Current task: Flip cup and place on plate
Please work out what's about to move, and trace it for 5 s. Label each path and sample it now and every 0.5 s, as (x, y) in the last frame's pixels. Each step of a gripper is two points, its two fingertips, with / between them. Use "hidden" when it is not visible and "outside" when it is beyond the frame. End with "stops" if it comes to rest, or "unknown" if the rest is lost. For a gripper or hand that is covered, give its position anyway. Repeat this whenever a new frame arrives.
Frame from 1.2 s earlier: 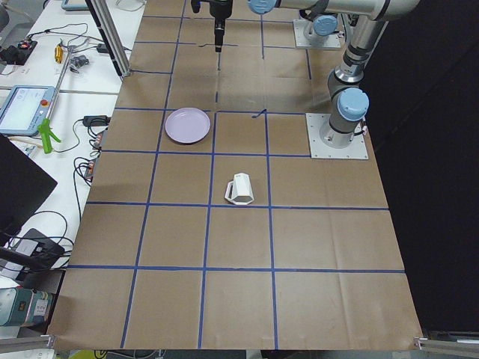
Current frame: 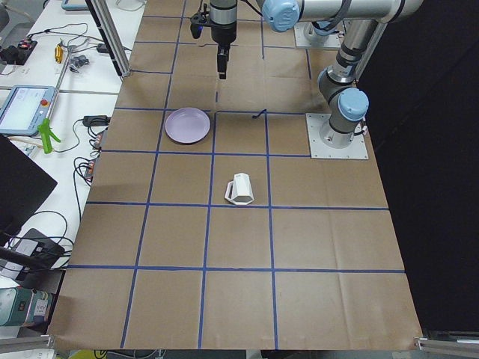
white faceted cup: (240, 189) (240, 189) (240, 189) (240, 189) (240, 189) (240, 189) (239, 187) (235, 179) (222, 151) (208, 123) (194, 111)
black robot gripper: (222, 79)/(222, 72) (228, 121)/(228, 116) (234, 164)/(234, 160) (239, 198)/(239, 197) (241, 189)/(240, 192) (242, 179)/(242, 188) (242, 179)/(242, 184) (238, 173)/(238, 175) (221, 147)/(222, 148) (205, 121)/(205, 120) (193, 106)/(193, 104)

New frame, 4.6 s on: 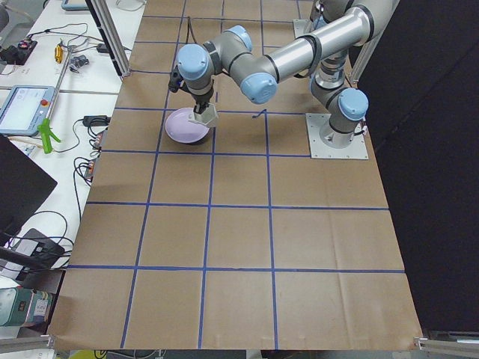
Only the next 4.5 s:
white faceted cup: (204, 115) (190, 110) (189, 113) (189, 117) stops
black robot gripper: (200, 114)/(201, 112) (190, 103)/(190, 101) (190, 106)/(190, 104) (190, 110)/(190, 108) (191, 113)/(191, 110) (192, 108)/(193, 103) (194, 92)/(195, 86) (204, 79)/(204, 73) (214, 66)/(214, 60) (223, 54)/(223, 48)

